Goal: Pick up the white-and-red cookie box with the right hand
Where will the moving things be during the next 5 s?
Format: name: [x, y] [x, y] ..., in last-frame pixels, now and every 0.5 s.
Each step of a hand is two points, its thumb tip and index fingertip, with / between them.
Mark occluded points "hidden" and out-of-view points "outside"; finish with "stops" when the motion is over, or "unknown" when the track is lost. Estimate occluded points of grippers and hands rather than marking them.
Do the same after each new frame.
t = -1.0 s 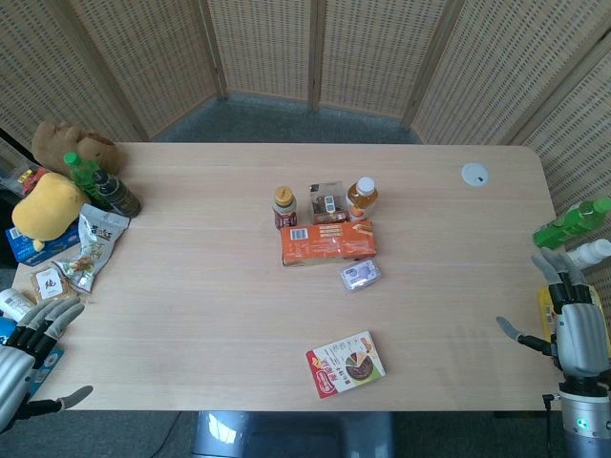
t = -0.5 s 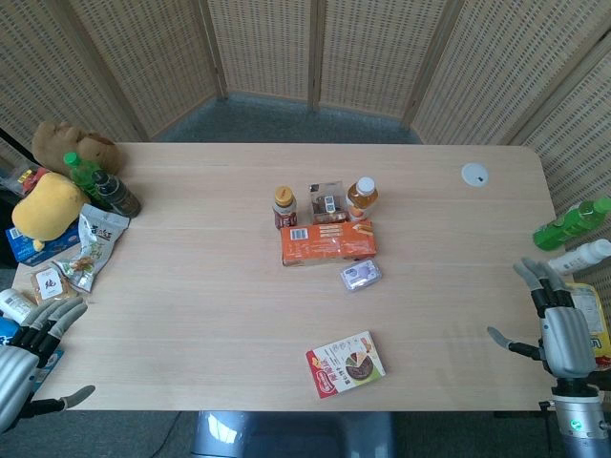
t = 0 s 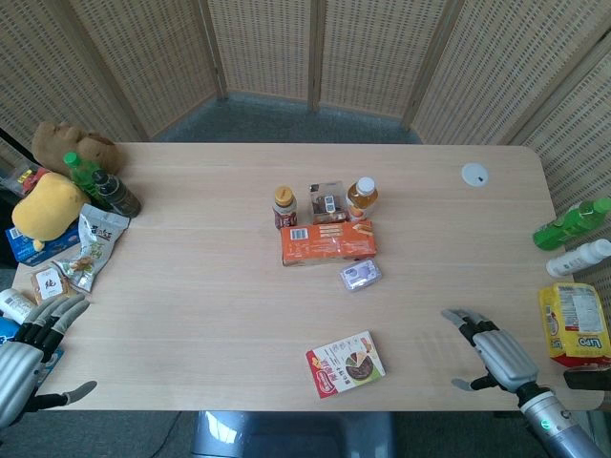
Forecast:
white-and-red cookie box: [346, 364] [346, 364] [346, 364] [346, 364] [346, 364] [346, 364] [344, 362] [344, 363] [337, 356] [315, 327] [299, 307]
right robot hand: [452, 381]/[442, 312] [420, 395]/[394, 331] [389, 399]/[357, 340] [368, 406]/[330, 349] [355, 394]/[318, 340] [351, 395]/[314, 343] [346, 390]/[316, 339] [344, 391]/[324, 354] [337, 386]/[317, 346] [317, 358]/[295, 315] [301, 340]/[279, 294]

